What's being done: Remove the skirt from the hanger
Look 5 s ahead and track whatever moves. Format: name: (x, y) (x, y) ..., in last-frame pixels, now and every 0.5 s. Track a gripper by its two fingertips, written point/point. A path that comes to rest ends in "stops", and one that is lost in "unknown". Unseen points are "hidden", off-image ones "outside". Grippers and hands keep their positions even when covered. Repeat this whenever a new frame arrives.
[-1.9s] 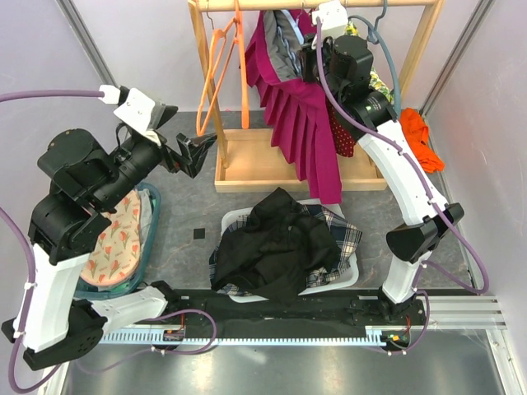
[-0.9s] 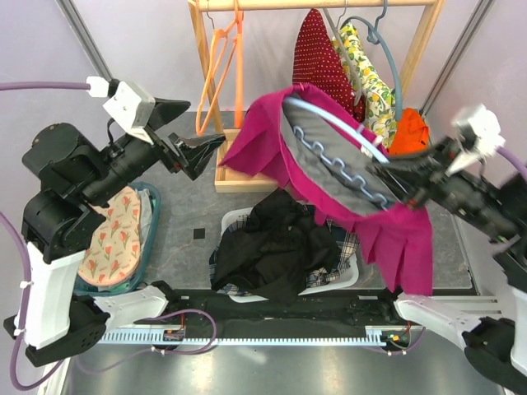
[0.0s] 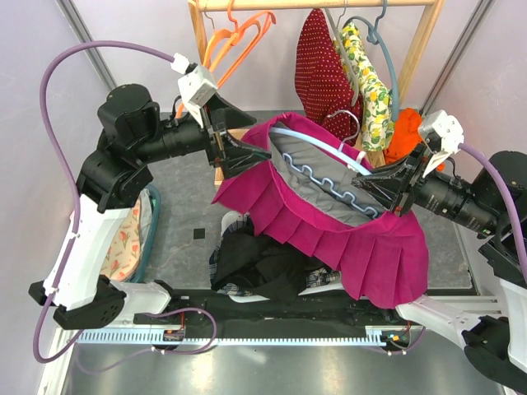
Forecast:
magenta pleated skirt: (328, 207) (331, 208) (325, 208) (311, 204) (292, 189) (277, 181) (272, 173) (263, 165) (257, 150) (255, 131) (261, 120)
light blue wavy hanger: (328, 169) (328, 170) (323, 169) (308, 163) (285, 146) (269, 139) (256, 135) (246, 123) (247, 109) (257, 96) (273, 87)
robot's left gripper: (255, 120)/(270, 152) (264, 116)/(277, 139) (275, 129)/(275, 129) (280, 104)/(280, 104) (295, 131)/(295, 131) (287, 131)/(287, 131) (287, 131)/(290, 149) (285, 133)/(287, 149) (291, 163)/(291, 181) (337, 189)/(337, 198) (375, 186)/(377, 195)
robot's right gripper: (354, 176)/(355, 175) (353, 178)/(354, 177) (351, 180)/(353, 178) (331, 175)/(332, 174) (310, 154)/(311, 153) (288, 151)/(289, 149) (284, 143)/(284, 142) (261, 135)/(262, 134) (278, 109)/(279, 108) (277, 112)/(278, 111) (291, 103)/(292, 102)

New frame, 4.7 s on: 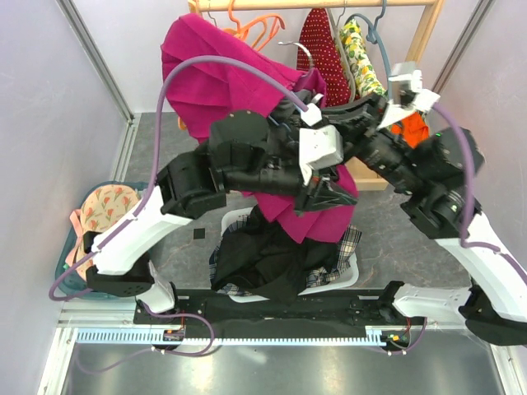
magenta pleated skirt: (257, 123) (263, 118) (268, 151) (280, 171) (283, 176) (280, 180) (294, 201) (292, 220) (292, 221) (284, 221) (289, 210)
light blue wavy hanger: (265, 92) (277, 84) (288, 130) (285, 143) (284, 153) (284, 162) (288, 184) (294, 191) (300, 191) (301, 191) (327, 187)
robot's left gripper: (359, 198)/(360, 204) (384, 181)/(388, 195) (374, 214)/(376, 251) (344, 202)/(340, 249) (282, 120)/(299, 174) (241, 101)/(265, 143) (255, 142)/(256, 144) (257, 157)/(257, 158) (253, 157)/(254, 157) (253, 155)/(254, 160) (250, 128)/(262, 169)
robot's right gripper: (287, 113)/(288, 111) (296, 101)/(296, 100) (304, 138)/(305, 137) (297, 154)/(298, 152) (299, 154)/(300, 153) (304, 164)/(304, 163) (301, 177)/(303, 173) (299, 177)/(307, 160) (311, 175)/(316, 166) (321, 179)/(322, 177) (372, 169)/(373, 168)

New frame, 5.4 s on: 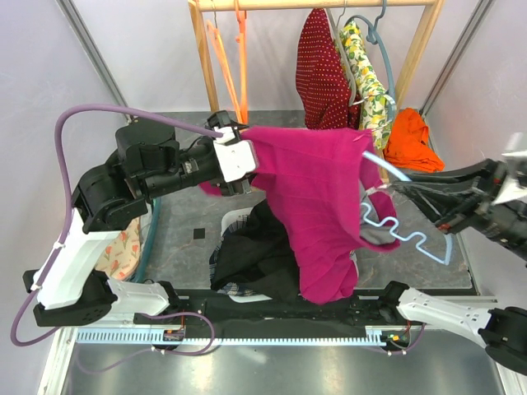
magenta pleated skirt: (313, 197) (311, 202) (319, 198) (324, 199) (302, 187) (224, 160) (194, 149) (206, 164) (239, 187) (270, 224) (263, 254)
light blue wavy hanger: (362, 193) (362, 194) (383, 194) (390, 194) (387, 188) (383, 175) (375, 147) (377, 137) (374, 132) (366, 131) (352, 131)
robot's left gripper: (249, 128)/(262, 168) (256, 134)/(264, 159) (229, 116)/(250, 156) (252, 146)/(265, 183) (248, 148)/(248, 148) (176, 67)/(176, 67) (176, 79)/(176, 79) (179, 78)/(179, 78) (248, 64)/(248, 64) (315, 161)/(315, 161) (273, 246)/(273, 257)
robot's right gripper: (392, 177)/(392, 175) (394, 178)/(395, 177) (428, 182)/(429, 181) (426, 181)/(428, 180) (426, 182)/(427, 180) (440, 177)/(441, 176) (402, 148)/(403, 147) (414, 134)/(416, 134) (403, 134)/(404, 134) (393, 132)/(394, 132) (382, 132)/(384, 132)

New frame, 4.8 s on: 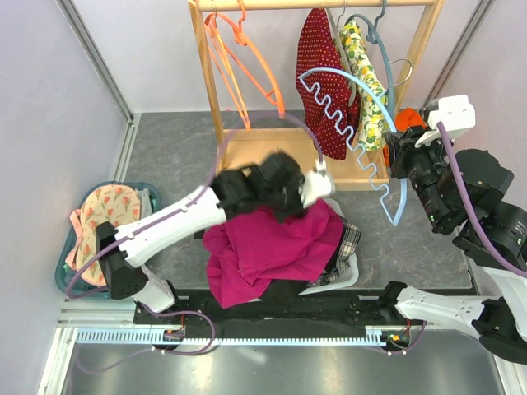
magenta pleated skirt: (268, 251) (257, 258) (259, 257) stops
light blue wavy hanger: (362, 130) (338, 131) (313, 111) (295, 82) (289, 58) (283, 40) (277, 58) (268, 58) (272, 64) (272, 65) (276, 63)
grey hanger: (343, 58) (343, 58) (343, 58) (342, 57) (340, 51) (337, 48) (334, 56) stops
lemon-print skirt: (365, 84) (365, 84) (365, 84) (365, 83) (364, 77) (363, 74) (359, 84) (355, 86) (355, 93) stops
robot's left gripper: (299, 213)/(299, 213) (268, 238)/(267, 268) (277, 225)/(277, 256) (287, 196)/(297, 229) (278, 143)/(297, 185) (147, 86)/(189, 133) (97, 79)/(147, 122) (105, 81)/(155, 121) (160, 87)/(202, 127) (181, 96)/(219, 135) (198, 105)/(233, 143)
robot's right gripper: (388, 132)/(390, 132) (357, 130)/(358, 129) (340, 91)/(341, 91) (314, 68)/(315, 67) (309, 38)/(310, 38) (297, 34)/(298, 34) (282, 43)/(283, 42) (282, 57)/(284, 56) (305, 60)/(333, 49) (328, 36)/(354, 32) (317, 55)/(340, 52)

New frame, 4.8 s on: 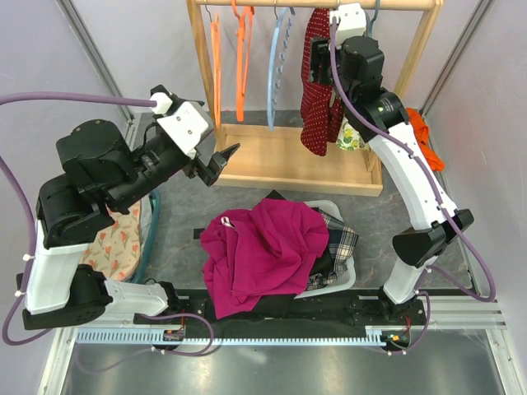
red polka-dot skirt: (319, 86) (319, 87) (318, 86) (316, 82) (323, 104) (339, 131) (342, 149) (335, 159) (287, 149) (249, 183) (202, 199)
grey hanger: (333, 56) (333, 56) (332, 53) (333, 49) (339, 65) (356, 83) (354, 94) (351, 102) (351, 101) (361, 106) (363, 113)
lemon-print skirt: (352, 91) (353, 91) (355, 89) (355, 89) (359, 91) (369, 89) (361, 88) (352, 87) (351, 88) (350, 89) (353, 84)
teal hanger: (366, 66) (366, 66) (366, 64) (367, 64) (372, 65) (378, 65) (373, 65) (366, 66) (366, 66) (368, 66) (372, 63)
robot's left gripper: (204, 104)/(238, 143) (195, 105)/(230, 143) (191, 104)/(226, 143) (210, 122)/(239, 160) (235, 135)/(259, 171) (292, 149)/(310, 182) (316, 140)/(335, 174) (333, 176)/(333, 176) (260, 119)/(260, 119) (222, 116)/(222, 116) (193, 91)/(193, 91)
robot's right gripper: (313, 58)/(337, 54) (319, 57)/(341, 53) (324, 73)/(340, 70) (332, 70)/(332, 70) (341, 91)/(341, 91) (369, 132)/(369, 132) (369, 147)/(369, 147) (369, 155)/(369, 155) (368, 146)/(368, 146) (376, 146)/(376, 146) (378, 158)/(378, 158)

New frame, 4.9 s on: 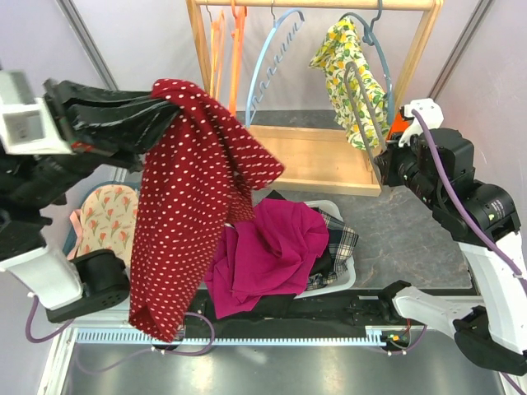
light blue wavy hanger: (270, 63) (272, 64) (274, 65) (276, 66) stops
red polka-dot skirt: (194, 197) (248, 204) (271, 230) (267, 243) (269, 242) stops
grey hanger: (366, 117) (352, 91) (338, 64) (330, 44) (323, 43) (330, 52) (335, 56) stops
robot's left gripper: (196, 89)/(196, 89) (278, 117)/(278, 117) (292, 204)/(292, 204) (263, 225)/(260, 254) (272, 176)/(282, 212) (259, 155)/(275, 194) (244, 133)/(267, 172) (241, 132)/(264, 170) (239, 133)/(262, 170) (235, 132)/(259, 169) (231, 130)/(255, 166)
robot's right gripper: (378, 158)/(378, 158) (370, 135)/(370, 135) (342, 94)/(342, 94) (333, 72)/(333, 72) (327, 68)/(327, 68) (333, 71)/(351, 71) (382, 46)/(406, 47) (374, 60)/(398, 60) (388, 45)/(413, 47) (368, 64)/(386, 64) (373, 65)/(374, 65)

